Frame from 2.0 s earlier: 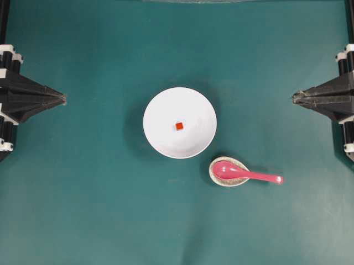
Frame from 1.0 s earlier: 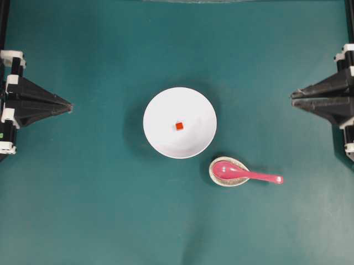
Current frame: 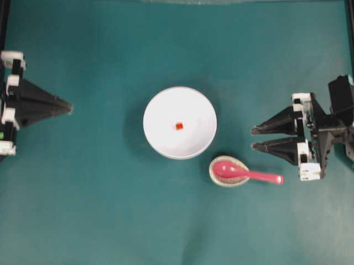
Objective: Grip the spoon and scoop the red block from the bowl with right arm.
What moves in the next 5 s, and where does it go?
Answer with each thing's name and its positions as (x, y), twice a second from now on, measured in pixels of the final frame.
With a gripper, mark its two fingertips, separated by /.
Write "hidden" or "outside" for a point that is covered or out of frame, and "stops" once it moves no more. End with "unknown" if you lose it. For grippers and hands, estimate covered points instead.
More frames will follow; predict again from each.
right gripper: (252, 131)/(252, 146) (253, 155)/(251, 169) (253, 167)/(251, 181) (252, 167)/(251, 181) (252, 166)/(251, 181) (252, 167)/(251, 181) (252, 168)/(252, 182) (254, 169)/(253, 182) (255, 170)/(254, 182) stops

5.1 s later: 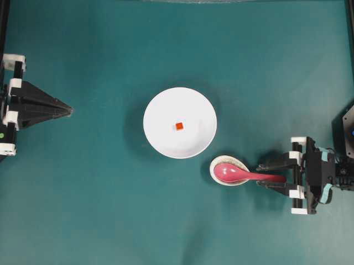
right gripper: (257, 168)/(257, 183) (258, 169)/(257, 180) (262, 167)/(261, 179) (264, 166)/(263, 178) (263, 167)/(263, 180) (261, 168)/(262, 182) (258, 168)/(258, 181) (255, 168)/(254, 181) (254, 168)/(253, 181) (255, 168)/(254, 182) (256, 169)/(255, 183)

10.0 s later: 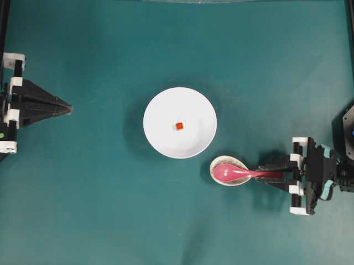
pink spoon: (244, 173) (245, 174) (245, 174) (245, 174) (245, 174) (245, 174) (245, 174) (245, 174) (245, 175) (245, 168) (245, 150)
right gripper: (257, 168)/(256, 179) (256, 162)/(254, 182) (253, 162)/(251, 182) (252, 164)/(250, 183) (258, 167)/(256, 186) (258, 169)/(256, 187) (257, 169)/(256, 186) (257, 170)/(256, 185) (258, 171)/(256, 183) (259, 165)/(257, 177) (261, 148)/(258, 160)

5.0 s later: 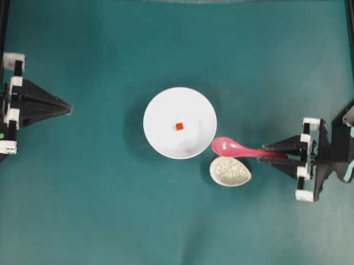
pink spoon: (245, 150) (242, 130) (220, 81) (209, 80) (205, 94) (205, 106) (205, 118) (202, 123) (197, 125) (189, 122) (181, 118)
small red block: (179, 126) (179, 126) (179, 126) (179, 126) (179, 126) (179, 126) (179, 126) (178, 126) (175, 125) (169, 122) (162, 118)
right gripper: (261, 147)/(258, 159) (259, 128)/(256, 139) (247, 82)/(245, 91) (235, 79)/(234, 87) (227, 91)/(227, 98) (223, 102)/(222, 108) (219, 112)/(218, 117) (213, 118)/(213, 122) (207, 120)/(207, 124) (199, 117)/(199, 122) (191, 113)/(190, 118)

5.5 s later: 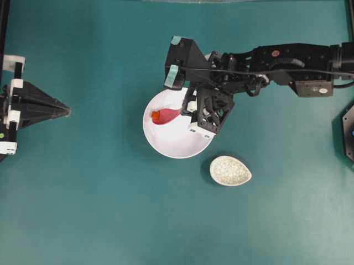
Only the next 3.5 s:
pink spoon: (173, 114) (174, 114) (174, 113) (182, 111) (194, 108) (201, 105) stops
small red block: (155, 115) (154, 114) (152, 113) (158, 110) (168, 106) (175, 104) stops
right gripper: (182, 109)/(181, 114) (185, 108)/(184, 115) (188, 106)/(187, 116) (197, 104)/(195, 115) (209, 100)/(208, 113) (217, 99)/(215, 111) stops

